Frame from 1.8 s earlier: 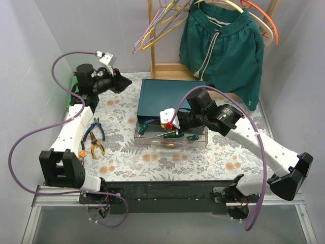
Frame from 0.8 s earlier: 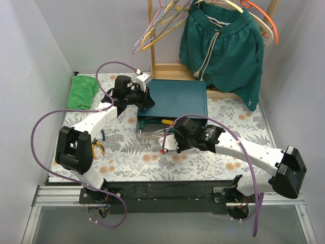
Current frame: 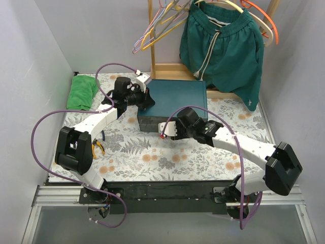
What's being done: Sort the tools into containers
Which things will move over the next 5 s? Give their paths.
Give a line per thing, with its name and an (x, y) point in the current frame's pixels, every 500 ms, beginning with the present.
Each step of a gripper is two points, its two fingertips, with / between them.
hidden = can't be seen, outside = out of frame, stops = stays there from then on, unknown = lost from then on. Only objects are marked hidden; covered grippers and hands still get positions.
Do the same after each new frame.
clear drawer with gold handle: (172, 118) (172, 118) (172, 118) (172, 118) (172, 118) (172, 119) (173, 127) (174, 144) (175, 149) stops
robot's left gripper: (154, 102)/(155, 103) (154, 102)/(155, 103) (154, 102)/(155, 103) (154, 102)/(155, 103) (155, 101)/(155, 102) (155, 101)/(155, 102) (155, 101)/(156, 102) (151, 94)/(159, 98) (107, 95)/(122, 96) (104, 119)/(114, 118) (100, 128)/(109, 126)
robot's right gripper: (181, 130)/(181, 122) (175, 143)/(175, 132) (170, 138)/(170, 127) (174, 147)/(173, 138) (174, 148)/(173, 137) (172, 140)/(173, 129) (174, 150)/(172, 142) (182, 167)/(177, 159) (191, 175)/(185, 165) (183, 127)/(184, 116) (189, 100)/(195, 89)

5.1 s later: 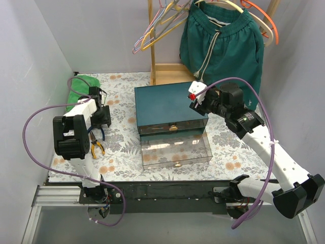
blue-handled cutting pliers: (95, 129) (97, 127) (117, 92) (173, 119) (182, 137) (187, 148) (188, 153) stops
yellow-handled needle-nose pliers: (96, 145) (95, 145) (95, 145) (95, 145) hidden hidden hidden (95, 145) (95, 145) (97, 142) (129, 109)
robot's left gripper: (100, 128)/(108, 127) (104, 129)/(106, 129) (120, 95)/(122, 96) (173, 128)/(173, 129) (183, 146)/(184, 147) (185, 148)/(188, 153) (169, 110)/(176, 118) (87, 130)/(99, 128) (99, 144)/(105, 143) (99, 149)/(101, 148) (118, 103)/(120, 103)
robot's right gripper: (191, 102)/(197, 91) (193, 102)/(199, 91) (202, 92)/(211, 82) (224, 91)/(237, 85) (228, 98)/(241, 93) (227, 102)/(240, 97) (226, 103)/(239, 98) (224, 104)/(236, 99) stops

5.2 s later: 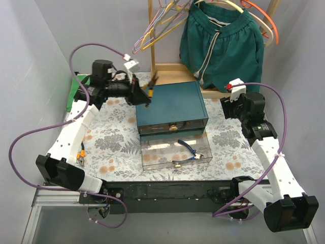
yellow-handled needle-nose pliers: (149, 89) (163, 120) (174, 150) (171, 153) stops
orange and black pliers: (80, 154) hidden hidden (80, 154) (80, 154) (81, 154) (93, 137) (140, 113) (170, 148) (169, 156) (169, 156)
robot's left gripper: (150, 99)/(151, 100) (176, 142)/(176, 144) (168, 153)/(169, 156) (170, 122)/(174, 130) (79, 129)/(88, 128) (78, 144)/(87, 143) (90, 144)/(91, 144) (153, 107)/(154, 108) (180, 154)/(180, 156) (190, 119)/(192, 129) (166, 104)/(167, 104)
robot's right gripper: (225, 106)/(237, 101) (226, 109)/(239, 104) (227, 109)/(240, 104) (227, 111)/(240, 106) (225, 113)/(237, 108) (224, 110)/(237, 105) (226, 110)/(239, 105) (225, 114)/(237, 109) (228, 114)/(241, 109) (219, 127)/(226, 120) (200, 165)/(200, 165)

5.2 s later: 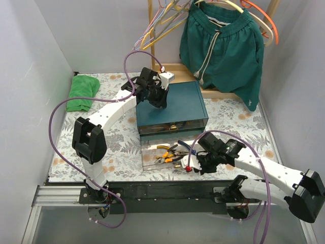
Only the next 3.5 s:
clear drawer with gold handle: (175, 150) (174, 141) (173, 133) (173, 132) (173, 132) (173, 129) (172, 123) (172, 123)
blue-handled cutting pliers: (188, 153) (188, 144) (188, 136) (188, 135) (188, 135) (188, 135) hidden hidden
yellow-handled needle-nose pliers: (171, 152) (170, 145) (169, 137) (169, 136) (169, 136) (169, 136) hidden hidden
orange and black pliers: (169, 156) (167, 147) (165, 138) (165, 137) (165, 137) (165, 137) hidden hidden
robot's left gripper: (166, 106)/(166, 106) (166, 106)/(166, 106) (166, 107)/(167, 107) (167, 107)/(167, 108) (167, 107)/(167, 108) (167, 107)/(167, 107) (167, 107)/(168, 108) (147, 84)/(164, 92)
robot's right gripper: (200, 172)/(200, 172) (192, 159)/(192, 159) (181, 140)/(181, 140) (179, 134)/(179, 134) (173, 134)/(173, 134) (175, 142)/(175, 142) (176, 134)/(176, 130) (195, 142)/(203, 128)

